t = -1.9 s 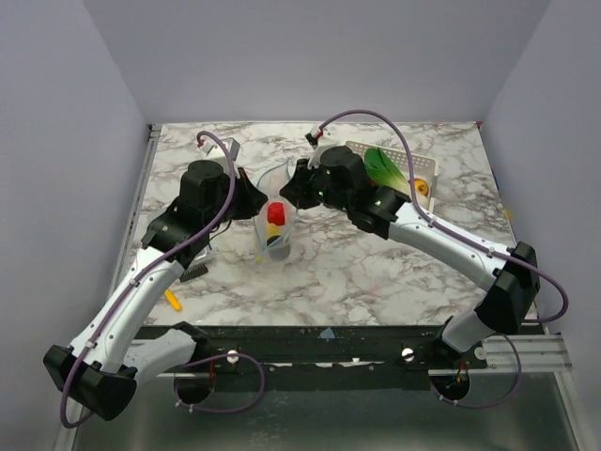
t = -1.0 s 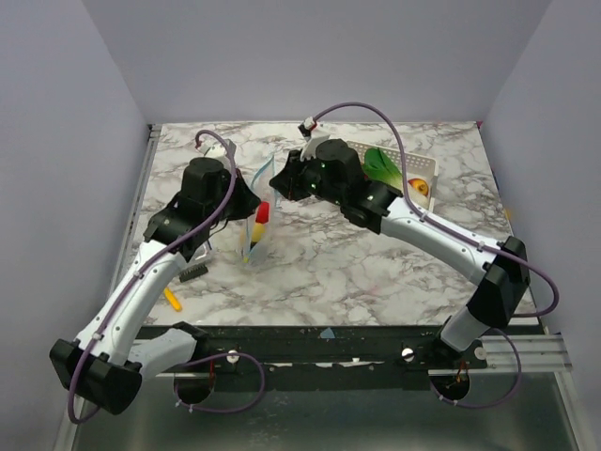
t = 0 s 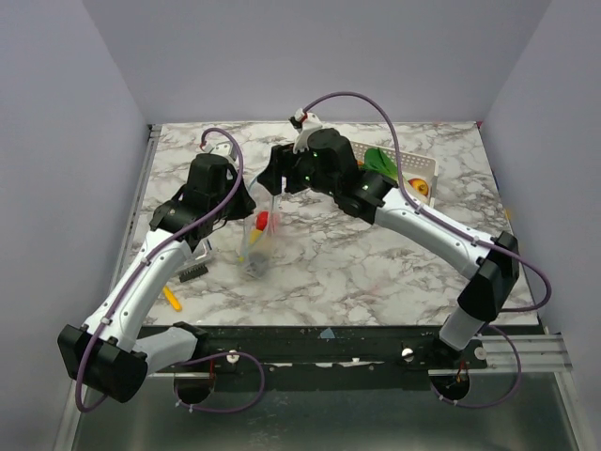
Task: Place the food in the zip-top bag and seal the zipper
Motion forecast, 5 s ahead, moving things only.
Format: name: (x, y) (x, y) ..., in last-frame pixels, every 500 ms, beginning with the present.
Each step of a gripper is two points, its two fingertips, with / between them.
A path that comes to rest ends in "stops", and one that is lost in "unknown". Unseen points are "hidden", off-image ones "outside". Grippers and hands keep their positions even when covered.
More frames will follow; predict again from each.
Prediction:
white perforated basket: (387, 179) (383, 182) (384, 182) (387, 182) (389, 181) (389, 181) (389, 181) (389, 181) (380, 180) (372, 179) (368, 179)
yellow banana: hidden hidden (388, 194) (390, 194) (391, 194) (391, 194) (393, 195) (393, 195) (377, 188) (362, 182) (348, 170)
red-yellow pomegranate: (418, 188) hidden hidden hidden hidden hidden hidden hidden hidden (402, 184) (402, 184)
yellow starfruit: hidden (364, 195) (365, 194) (368, 194) (369, 194) (369, 194) (368, 193) (367, 193) (358, 191) (349, 190) (345, 190)
green and white bok choy: (393, 179) hidden hidden (393, 184) (393, 184) (393, 184) (393, 184) (393, 184) (387, 182) (381, 180) (378, 178)
orange-red mango: (360, 171) (354, 171) (354, 171) (357, 171) (358, 171) (358, 171) (359, 171) (359, 171) (351, 171) (343, 170) (339, 171)
robot's right gripper: (259, 178)/(279, 172) (341, 139)/(362, 138) (373, 183)/(383, 181) (383, 187)/(391, 185) (382, 190)/(390, 189) (386, 192)/(392, 191) (390, 197)/(400, 195) (385, 198)/(395, 195) (376, 194)/(381, 192) (359, 184)/(364, 182) (344, 168)/(349, 168)

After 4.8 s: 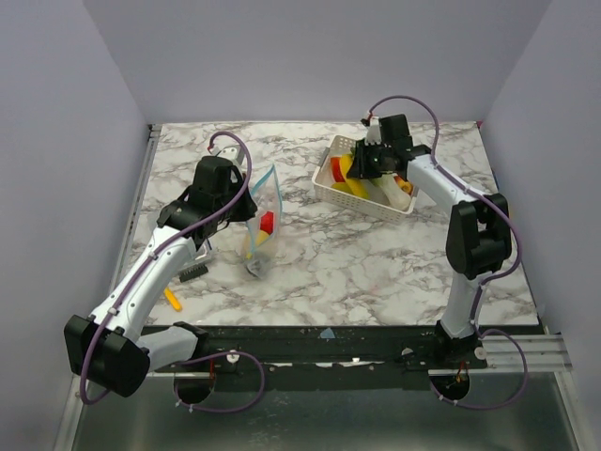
yellow banana: (353, 178) (340, 158) (312, 161) (279, 190) (274, 207) (273, 214) (273, 218) (273, 223) (273, 229) (269, 238) (264, 245)
robot's left gripper: (256, 207)/(256, 207) (263, 209)/(263, 209) (271, 208)/(272, 208) (272, 210)/(272, 210) (270, 210)/(270, 210) (269, 210)/(269, 210) (268, 209)/(268, 209) (267, 208)/(267, 208) stops
robot's right gripper: (349, 176)/(353, 175) (343, 144)/(347, 146) (304, 167)/(305, 169) (278, 194)/(280, 194) (276, 206)/(279, 206) (276, 216)/(279, 217) (272, 211)/(275, 214) (272, 214)/(276, 218) (269, 215)/(286, 225) (273, 211)/(294, 214) (296, 165)/(321, 164)

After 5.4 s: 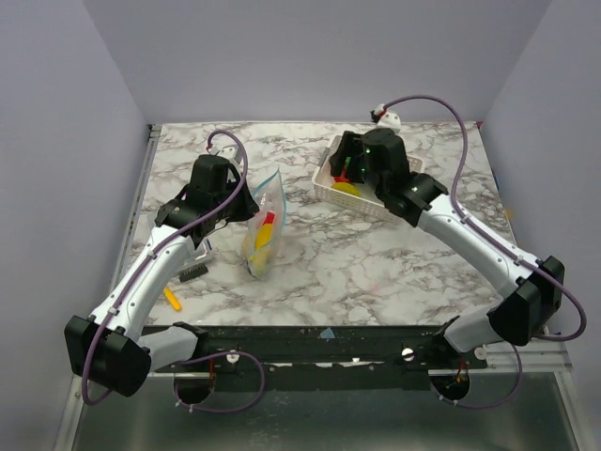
red-yellow pomegranate: hidden (401, 185) (401, 185) (401, 186) (401, 186) (396, 175) (392, 164) (325, 160) (271, 198) (271, 206) (270, 214)
robot's right gripper: (333, 158)/(357, 161) (389, 161)/(410, 168) (398, 165)/(416, 168) (393, 176)/(415, 178) (393, 180)/(412, 182) (395, 178)/(412, 180) (388, 151)/(405, 155) (323, 149)/(334, 150) (260, 194)/(272, 185) (262, 196)/(280, 186) (265, 186)/(286, 175)

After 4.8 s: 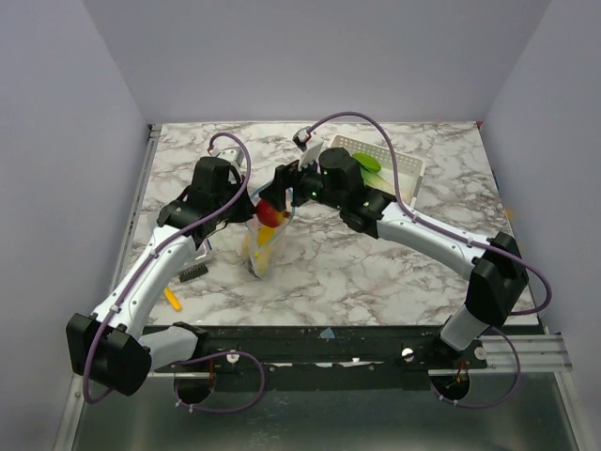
white perforated basket: (368, 179) (368, 179) (368, 179) (368, 179) (368, 179) (371, 173) (373, 167) stops
red-yellow pomegranate: (270, 212) (270, 216) (262, 231) stops
yellow starfruit: hidden hidden hidden (345, 190) (345, 190) (350, 185) (354, 180) stops
green and white bok choy: (373, 183) (373, 183) hidden (373, 183) (373, 183) (374, 174) (376, 166) stops
light green fruit: (365, 163) (365, 163) (365, 163) hidden (365, 163) (364, 156) (362, 149) hidden hidden hidden (360, 150)
robot's right gripper: (261, 193)/(281, 181) (275, 175)/(299, 164) (296, 168)/(323, 161) (338, 164)/(358, 167) (356, 190)/(373, 196) (365, 173)/(382, 179) (374, 162)/(391, 167) (373, 171)/(391, 176) (346, 172)/(369, 174) (340, 182)/(365, 183) (351, 178)/(366, 182)

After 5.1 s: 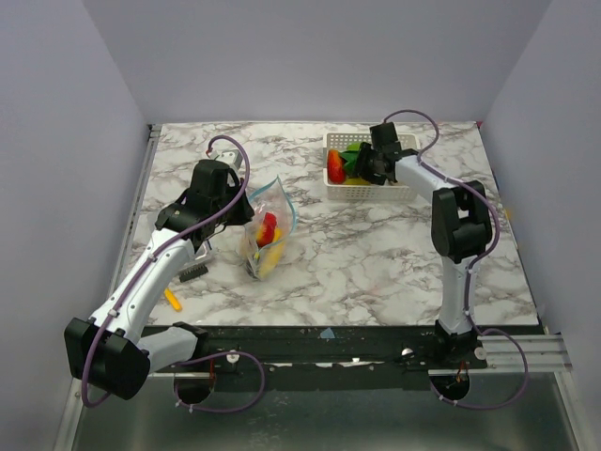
white perforated basket: (373, 166) (373, 166) (373, 166) (372, 167) (369, 171) (366, 176) (358, 169) (358, 169) (358, 169) (360, 173) (362, 173)
yellow starfruit: (357, 181) (356, 180) (360, 180) (366, 182) (368, 186) (370, 190) (373, 193) (374, 193) (375, 194) (379, 193) (365, 177)
orange-red mango: (335, 166) (335, 166) (335, 166) (335, 167) (332, 168) (330, 169) (322, 163) stops
robot's right gripper: (352, 177)/(365, 181) (352, 171)/(362, 175) (362, 160)/(362, 161) (353, 170)/(372, 167) (353, 181)/(376, 175) (358, 185)/(370, 184) (370, 170)/(377, 172) (360, 176)/(379, 183) (361, 188)/(381, 189) (364, 196)/(381, 195) (363, 166)/(382, 167)

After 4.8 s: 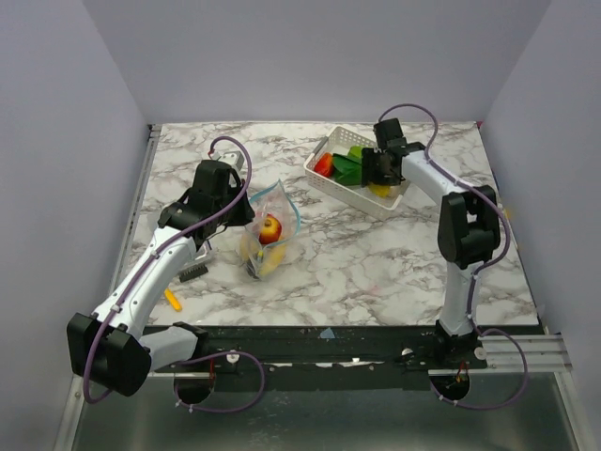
yellow starfruit: (379, 187) (344, 163) (316, 176) (287, 189) (272, 214) (265, 243) stops
robot's right gripper: (365, 184)/(383, 184) (320, 153)/(337, 154) (259, 204)/(273, 198) (258, 189)/(272, 183) (252, 194)/(272, 186) (263, 188)/(287, 181) (351, 139)/(382, 146) (352, 179)/(384, 183) (359, 184)/(390, 186) (369, 187)/(393, 187) (367, 179)/(392, 178)

